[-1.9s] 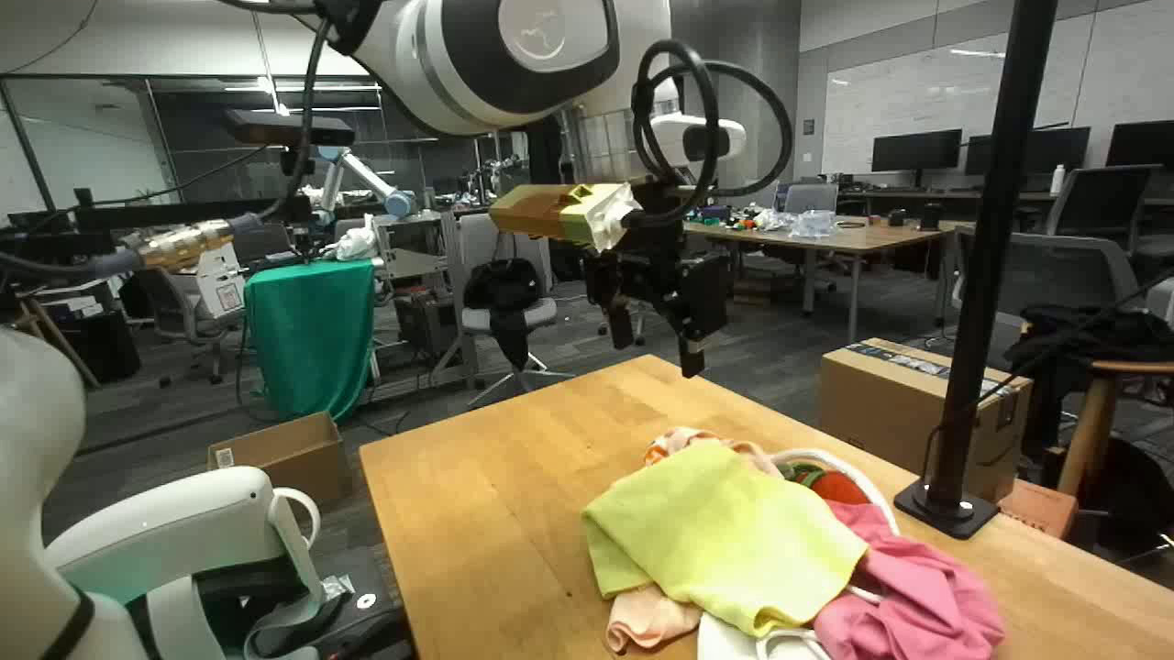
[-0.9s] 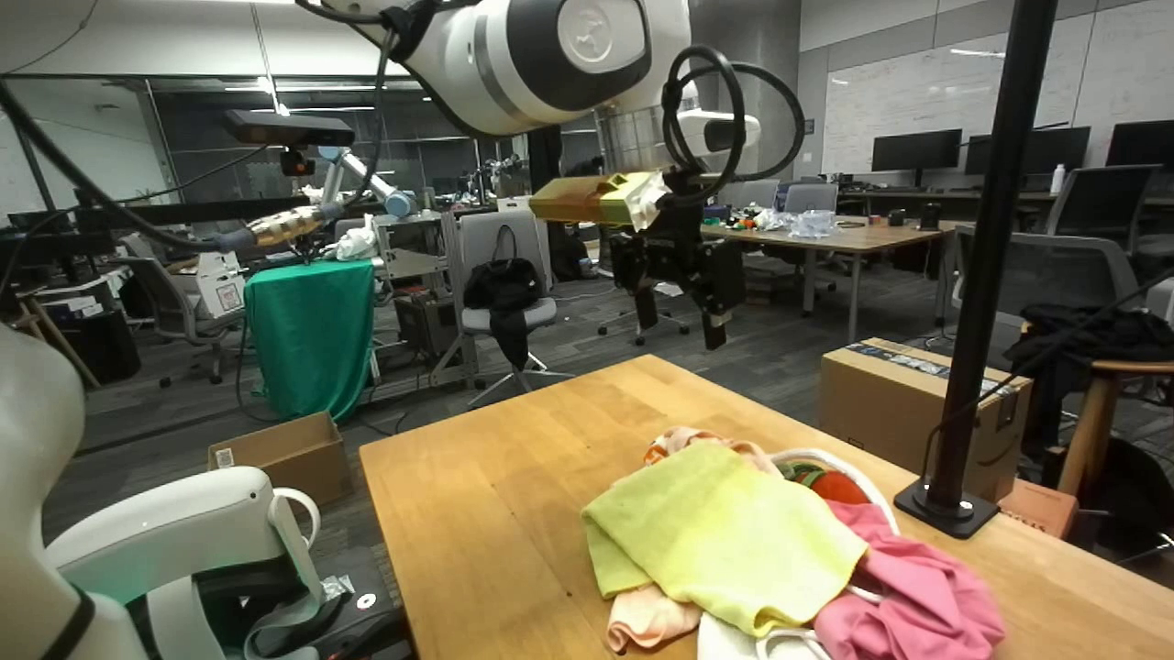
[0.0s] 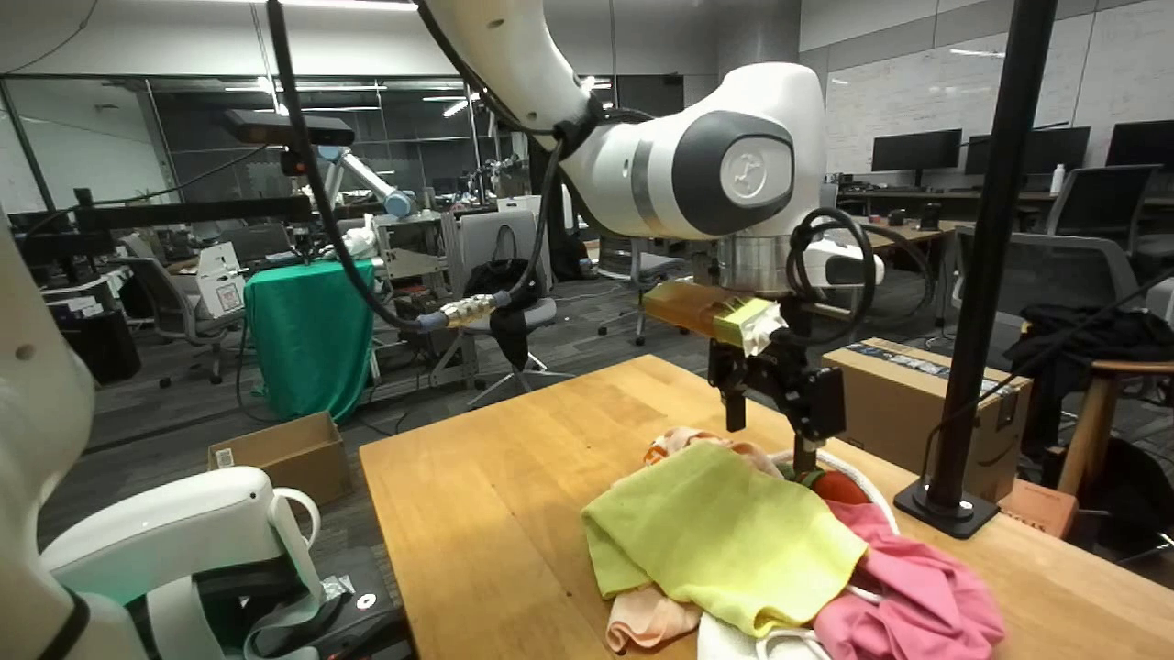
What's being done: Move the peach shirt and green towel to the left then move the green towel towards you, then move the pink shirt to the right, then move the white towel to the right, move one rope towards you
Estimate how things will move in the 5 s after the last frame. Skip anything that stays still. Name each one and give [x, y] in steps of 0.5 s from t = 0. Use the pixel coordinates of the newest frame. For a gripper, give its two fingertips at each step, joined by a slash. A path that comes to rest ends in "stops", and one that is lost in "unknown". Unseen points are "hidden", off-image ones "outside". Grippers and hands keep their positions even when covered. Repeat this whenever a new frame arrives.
green towel: [721, 535] [721, 535] [721, 537] [717, 546] [700, 551] [701, 523] [729, 436] [762, 330] [731, 302] [701, 273] [674, 266]
peach shirt: [682, 539] [682, 539] [682, 540] [682, 544] [678, 548] [671, 542] [680, 505] [704, 441] [691, 409] [678, 378] [661, 364]
gripper: [804, 468]/[739, 432] [784, 499]/[725, 457] [746, 509]/[689, 463] [697, 554]/[639, 506] [669, 557]/[644, 536] [654, 510]/[646, 505] [682, 425]/[674, 421] [722, 313]/[714, 311] [709, 264]/[701, 263] [675, 256]/[668, 255] [635, 253]/[628, 253]

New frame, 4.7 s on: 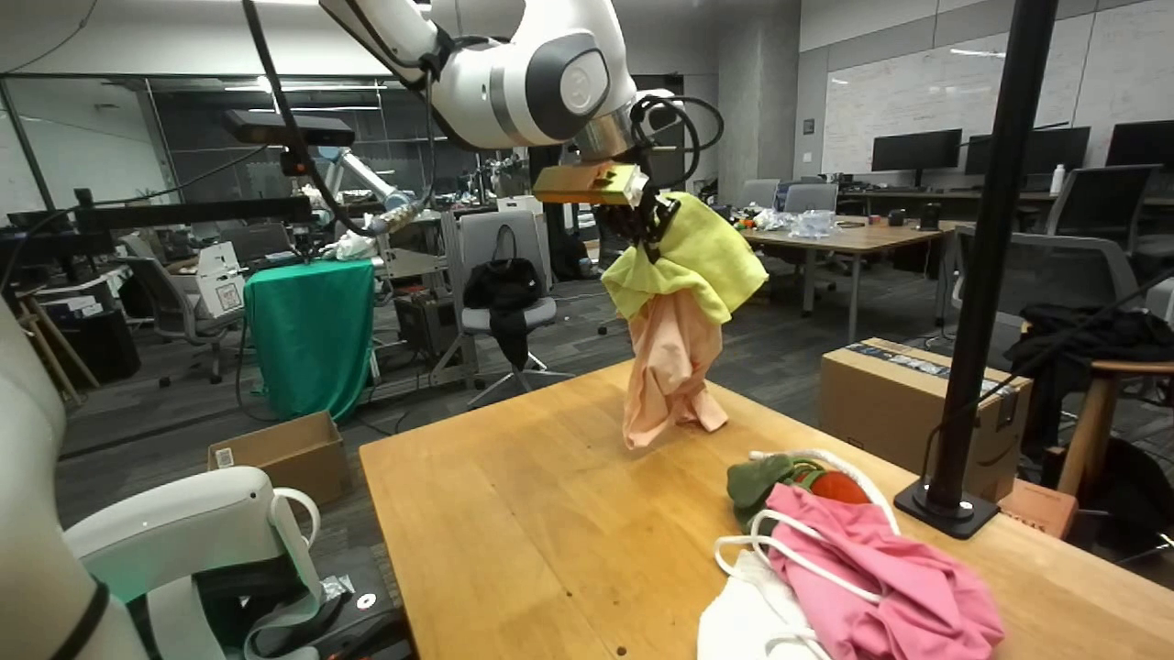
green towel: [686, 260] [664, 272] [641, 283] [621, 296] [634, 338] [647, 380] stops
peach shirt: [671, 363] [652, 365] [633, 367] [615, 369] [623, 382] [631, 395] stops
gripper: [655, 259]/[648, 258] [619, 252]/[613, 251] [601, 281]/[595, 282] [594, 291]/[588, 293] [597, 300]/[592, 301] [638, 314]/[616, 322] [659, 306]/[612, 324] [644, 319]/[602, 331] [624, 325]/[589, 338] [636, 319]/[604, 337] [651, 303]/[621, 321]

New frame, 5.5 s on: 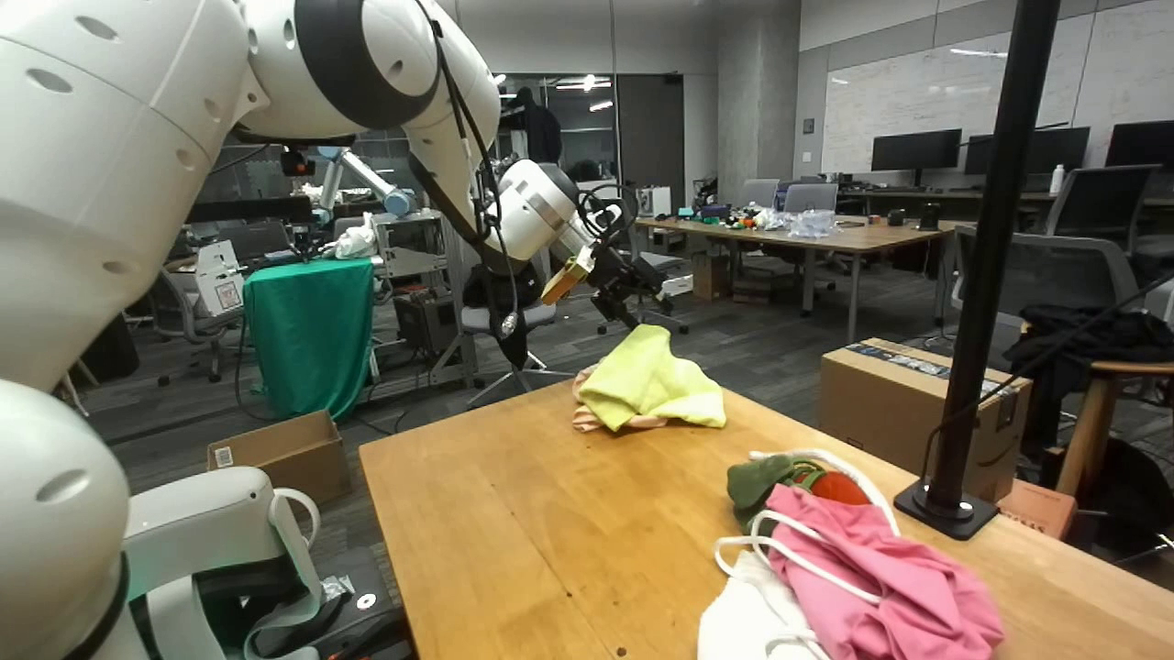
green towel: [648, 383] [648, 383] [648, 383] [648, 385] [652, 384] [668, 373] [725, 325] [706, 307] [674, 302] [617, 333] [552, 375]
gripper: [670, 308]/[640, 327] [686, 315]/[657, 334] [693, 320]/[664, 340] [686, 334]/[663, 350] [674, 348]/[667, 352] [691, 335]/[689, 336] [732, 276]/[731, 277] [719, 254]/[718, 256] [704, 239]/[702, 241] [648, 292]/[646, 292] [583, 332]/[580, 332]

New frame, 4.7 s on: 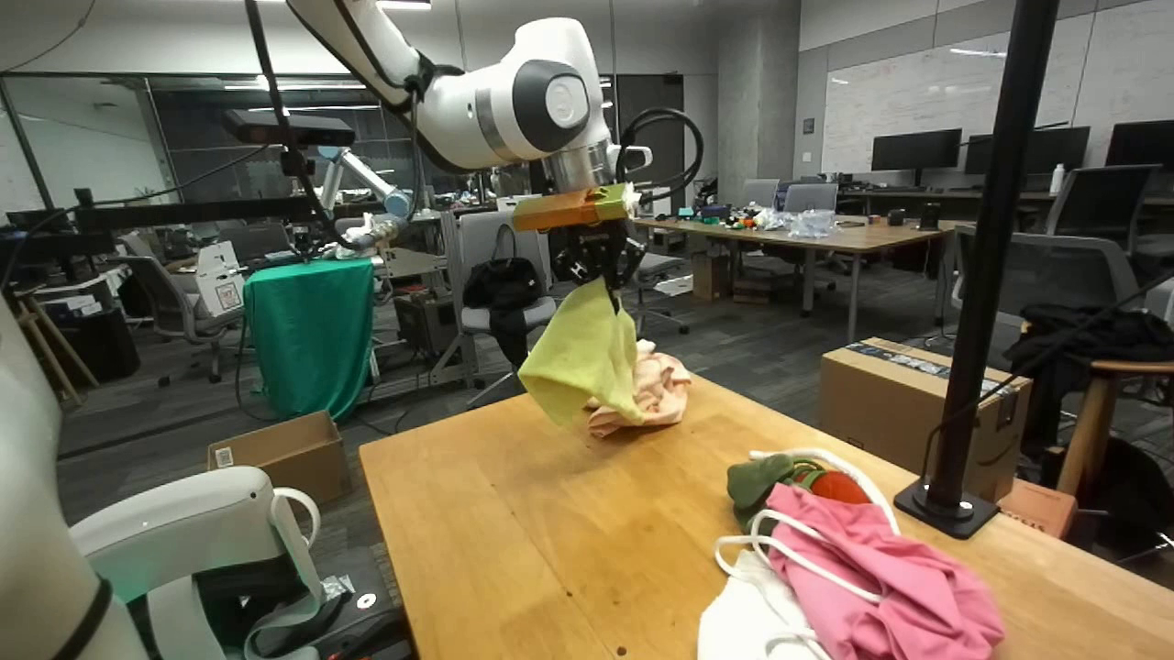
green towel: [581, 354] [526, 391] [473, 404] [448, 407] [454, 429] [460, 451] stops
gripper: [616, 311]/[614, 311] [550, 348]/[547, 348] [464, 365]/[461, 364] [446, 364]/[443, 363] [455, 359]/[453, 357] [466, 365]/[447, 354] [507, 370]/[461, 347] [601, 372]/[547, 355] [703, 394]/[643, 383] [794, 435]/[728, 413] [843, 491]/[782, 455]

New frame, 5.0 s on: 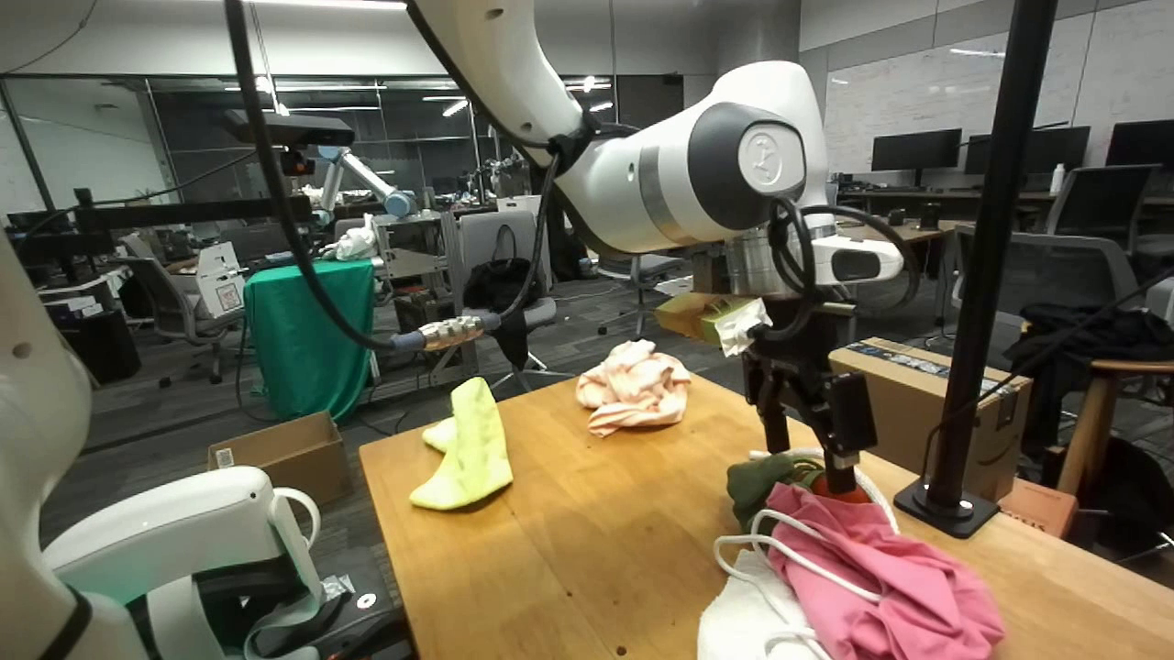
pink shirt: [884, 585] [884, 585] [884, 585] [884, 585] [884, 585] [884, 585] [884, 585] [889, 585] [958, 586] [1028, 586] [1085, 578]
white rope: [807, 557] [807, 557] [807, 557] [807, 557] [807, 557] [807, 557] [807, 557] [809, 558] [843, 567] [877, 575] [879, 588]
gripper: [843, 491]/[782, 455] [851, 539]/[801, 494] [846, 540]/[800, 495] [872, 582]/[830, 527] [910, 611]/[874, 549] [962, 644]/[926, 574] [954, 651]/[927, 585] [935, 638]/[928, 612] [942, 617]/[940, 609] [1108, 593]/[1104, 584] outside

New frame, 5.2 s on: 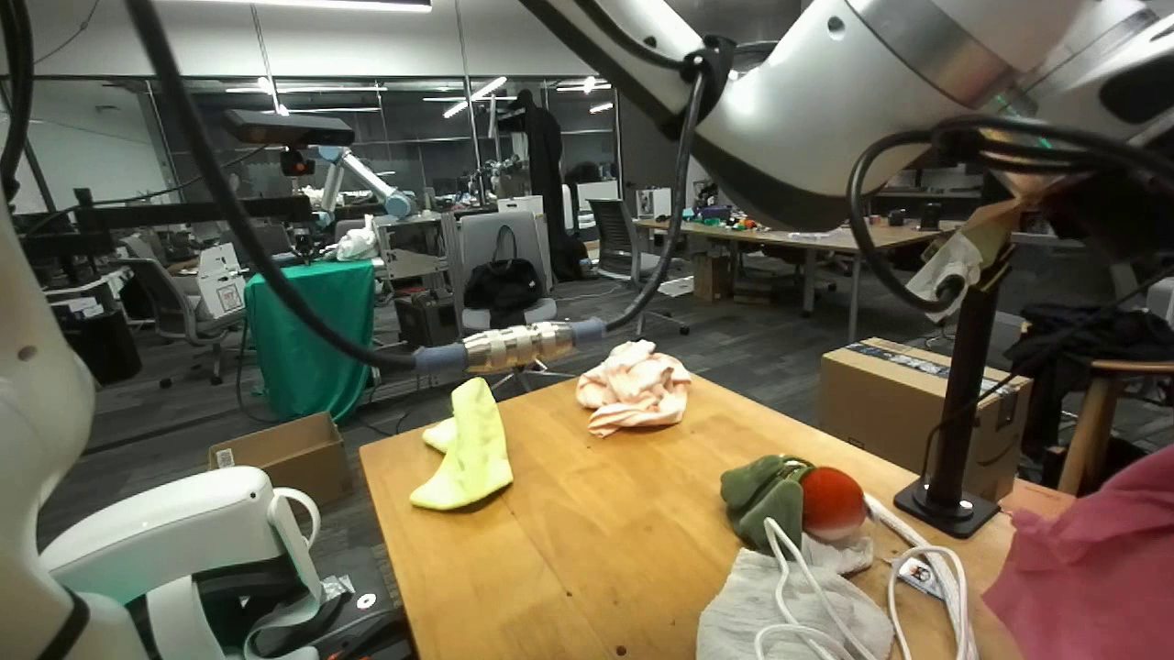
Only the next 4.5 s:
pink shirt: [1104, 572] [1156, 589] hidden hidden hidden hidden hidden hidden hidden hidden
gripper: outside outside outside outside outside outside [1012, 377]/[973, 334] [847, 410]/[807, 362] [732, 465]/[680, 410] [662, 533]/[596, 475]

